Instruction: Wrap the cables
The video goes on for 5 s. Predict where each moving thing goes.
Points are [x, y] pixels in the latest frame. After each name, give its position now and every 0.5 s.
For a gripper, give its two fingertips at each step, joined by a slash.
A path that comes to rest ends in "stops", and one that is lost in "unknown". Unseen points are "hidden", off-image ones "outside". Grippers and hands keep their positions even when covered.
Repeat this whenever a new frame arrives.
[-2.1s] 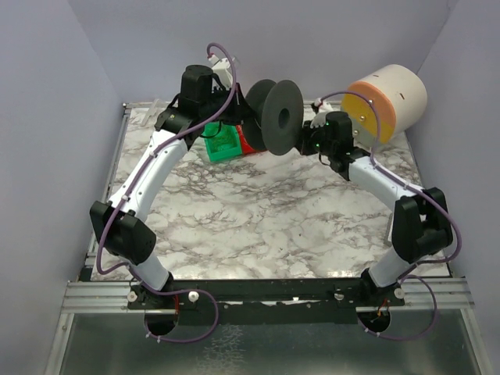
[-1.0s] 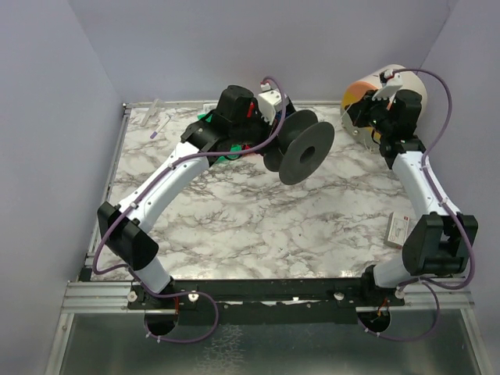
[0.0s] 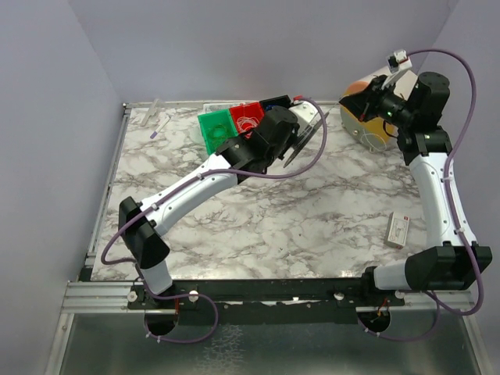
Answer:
dark grey spool: [297, 136] [290, 127] [285, 125] [279, 130] [262, 119] [265, 111] [274, 117] [280, 130] [292, 141] [288, 114] [290, 94]
thin white cable: [298, 138] hidden hidden [280, 135] [262, 120] [257, 118] [258, 122] hidden [275, 146] [276, 121] [275, 106]
robot's left gripper: [279, 136]/[279, 136] [269, 131]/[269, 131] [268, 128]/[268, 128] [261, 131]/[261, 131] [246, 117]/[246, 117] [248, 114]/[248, 114] [255, 118]/[255, 118] [256, 124]/[256, 124] [271, 141]/[271, 141] [268, 110]/[268, 110] [267, 91]/[267, 91]
robot's right gripper: [339, 99]/[339, 99] [310, 126]/[310, 126] [284, 157]/[284, 157] [275, 171]/[275, 171] [272, 175]/[272, 175] [276, 166]/[276, 166] [305, 144]/[305, 144] [310, 132]/[310, 132] [315, 125]/[315, 125] [306, 148]/[311, 143] [299, 169]/[302, 152]

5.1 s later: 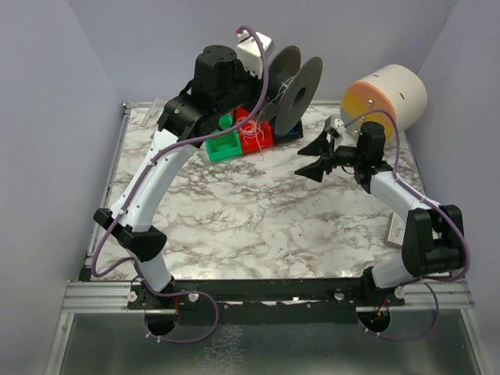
dark grey spool: [290, 90] [295, 89] [301, 88] [303, 88] [304, 89] [298, 101] [287, 126] [285, 133] [286, 125] [283, 117] [275, 113]
thin white cable: [274, 102] [278, 105] [281, 106] [281, 107] [281, 109] hidden [285, 125] [288, 132] [290, 126] [286, 119] [273, 115]
robot's left gripper: [268, 91]/[268, 91] [273, 89]/[273, 89] [277, 89]/[277, 89] [280, 91]/[280, 91] [281, 88]/[281, 88] [278, 102]/[278, 102] [265, 123]/[265, 123] [267, 127]/[267, 127] [270, 126]/[270, 126] [263, 118]/[263, 118] [258, 111]/[258, 111]
robot's right gripper: [294, 172]/[297, 154] [280, 171]/[281, 150] [279, 165]/[284, 143] [272, 173]/[272, 150] [273, 153]/[273, 153] [319, 121]/[319, 121] [318, 117]/[318, 117] [316, 114]/[316, 114] [297, 126]/[297, 126] [276, 152]/[276, 152] [275, 157]/[275, 157]

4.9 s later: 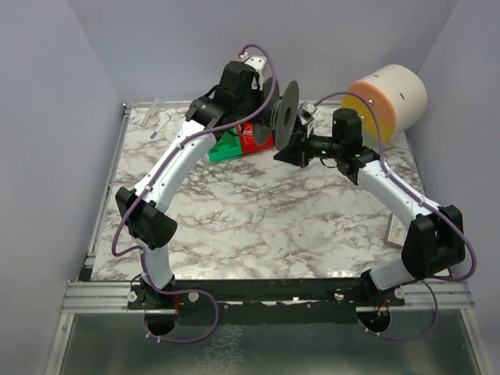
dark grey spool: [276, 113] [270, 110] [273, 112] [270, 125] [276, 143] [274, 128] [269, 104] [257, 89] [245, 82] [246, 83] [248, 87]
thin white cable: [276, 114] [259, 118] [258, 120] hidden [273, 146] [272, 133] [270, 117] [265, 106] [262, 109] [260, 109] [257, 113]
robot's left gripper: [260, 112]/[260, 112] [254, 109]/[254, 109] [255, 110]/[255, 110] [252, 122]/[252, 122] [259, 138]/[259, 138] [258, 139]/[258, 139] [252, 99]/[252, 99] [236, 91]/[236, 91] [228, 88]/[228, 88] [229, 89]/[229, 89] [233, 94]/[233, 94]
robot's right gripper: [274, 158]/[274, 158] [279, 161]/[279, 161] [298, 154]/[298, 154] [309, 133]/[309, 133] [313, 115]/[313, 115] [312, 134]/[312, 134] [306, 146]/[308, 143] [299, 126]/[303, 114] [277, 145]/[285, 120] [277, 149]/[282, 118] [269, 154]/[273, 124]

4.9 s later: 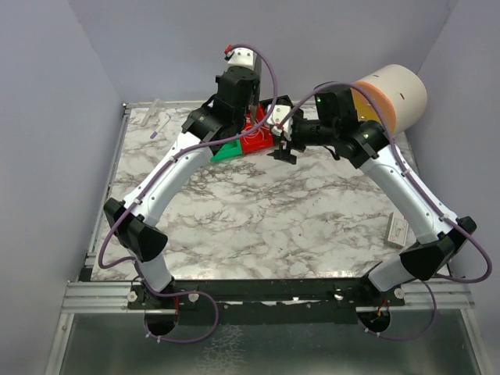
dark grey spool: [248, 87] [248, 87] [248, 87] [246, 83] [243, 82] [245, 84] [250, 88] [256, 94] [265, 102] [271, 119] [272, 142]
thin white cable: [255, 112] [264, 113] [264, 113] [262, 110] [255, 102] [255, 103] [260, 111] [270, 126] hidden hidden hidden
robot's left gripper: [232, 94]/[232, 94] [232, 94]/[232, 94] [232, 93]/[232, 93] [231, 93]/[231, 93] [224, 90]/[224, 90] [230, 93]/[230, 93] [232, 93]/[232, 93] [229, 91]/[229, 91] [246, 105]/[246, 105] [251, 119]/[251, 119] [254, 143]/[254, 143]
robot's right gripper: [269, 153]/[271, 123] [276, 134]/[289, 108] [274, 123]/[287, 117] [275, 126]/[275, 126] [275, 128]/[280, 128] [273, 119]/[277, 119] [272, 120]/[272, 120] [272, 141]/[272, 141] [287, 129]/[287, 129] [290, 130]/[290, 130] [297, 129]/[297, 129]

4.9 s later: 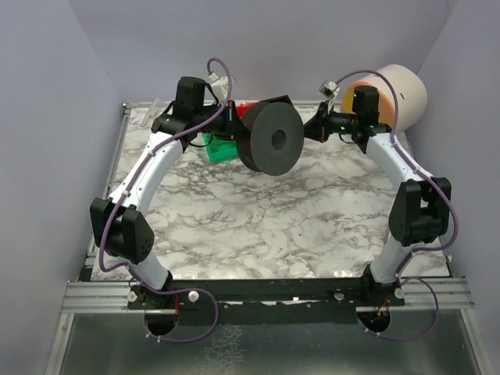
dark grey spool: [270, 138] [281, 162] [277, 166] [274, 167] [271, 166] [259, 152] [263, 165] [267, 170] [268, 173] stops
thin white cable: hidden hidden [267, 166] [268, 167] [266, 167] [253, 161] [260, 179] [265, 187] stops
robot's left gripper: [251, 135]/[251, 135] [264, 156]/[264, 156] [265, 161]/[265, 161] [261, 160]/[261, 160] [258, 160]/[258, 160] [247, 150]/[247, 150] [250, 163]/[250, 163] [255, 170]/[255, 170] [252, 174]/[252, 174] [252, 176]/[252, 176] [251, 179]/[251, 179]
robot's right gripper: [296, 132]/[296, 132] [301, 125]/[301, 125] [290, 139]/[290, 139] [273, 147]/[273, 147] [265, 157]/[265, 157] [260, 183]/[260, 183] [265, 190]/[265, 188] [279, 192]/[279, 189] [284, 196]/[285, 189] [286, 194]/[285, 181] [283, 178]/[286, 164]

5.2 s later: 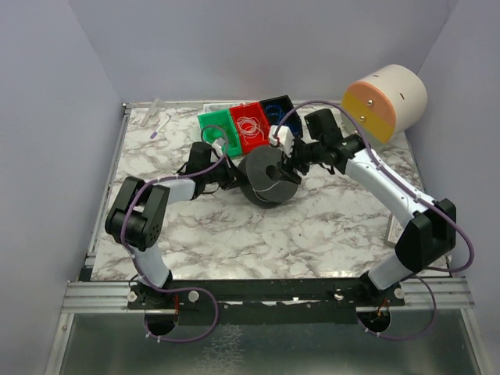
thin white cable: [265, 189] [259, 193] [256, 192] [255, 192] [255, 191] [255, 191] [255, 191] [257, 188] [268, 172] [262, 173] [259, 180]
robot's right gripper: [279, 178]/[283, 159] [274, 192]/[272, 170] [263, 160]/[268, 140] [301, 168]/[309, 153] [306, 165]/[314, 153] [306, 160]/[313, 151] [305, 159]/[308, 156] [304, 145]/[304, 145] [277, 142]/[277, 142] [259, 147]/[259, 147] [259, 178]/[259, 178]

